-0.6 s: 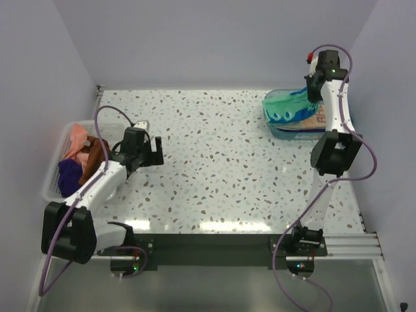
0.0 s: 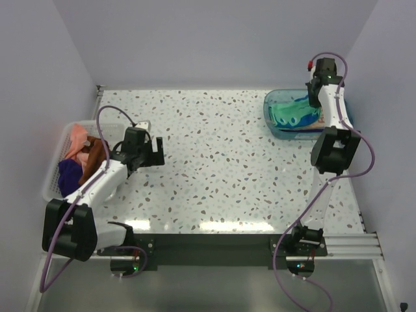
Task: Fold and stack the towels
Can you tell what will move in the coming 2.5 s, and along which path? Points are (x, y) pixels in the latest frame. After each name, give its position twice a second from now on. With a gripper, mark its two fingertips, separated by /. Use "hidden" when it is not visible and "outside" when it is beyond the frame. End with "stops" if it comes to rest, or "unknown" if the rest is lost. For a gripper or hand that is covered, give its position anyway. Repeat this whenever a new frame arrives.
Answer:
robot's left gripper: (142, 160)/(163, 159) (139, 157)/(161, 155) (112, 136)/(136, 129) (99, 145)/(123, 136) (86, 156)/(113, 147) (70, 176)/(99, 168)
robot's right gripper: (317, 106)/(318, 106) (321, 107)/(342, 108) (250, 128)/(273, 126) (246, 161)/(268, 157) (295, 152)/(323, 154) (303, 156)/(331, 160)

